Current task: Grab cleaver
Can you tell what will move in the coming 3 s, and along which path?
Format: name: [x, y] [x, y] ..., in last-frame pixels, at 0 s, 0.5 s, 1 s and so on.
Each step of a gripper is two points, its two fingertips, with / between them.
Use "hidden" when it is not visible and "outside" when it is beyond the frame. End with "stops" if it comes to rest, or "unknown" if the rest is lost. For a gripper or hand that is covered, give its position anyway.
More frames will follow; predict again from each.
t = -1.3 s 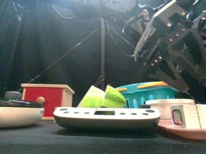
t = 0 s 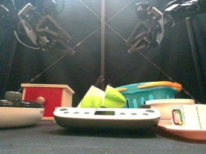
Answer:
left gripper: [75, 53]/[71, 39] [68, 56]/[64, 44] [61, 60]/[57, 48] [58, 61]/[55, 51] [57, 62]/[55, 51] stops
right gripper: [129, 52]/[127, 43] [117, 61]/[114, 55] [106, 71]/[101, 66] [101, 77]/[96, 73] [101, 80]/[97, 77] [100, 81]/[97, 79] [99, 82]/[97, 81]

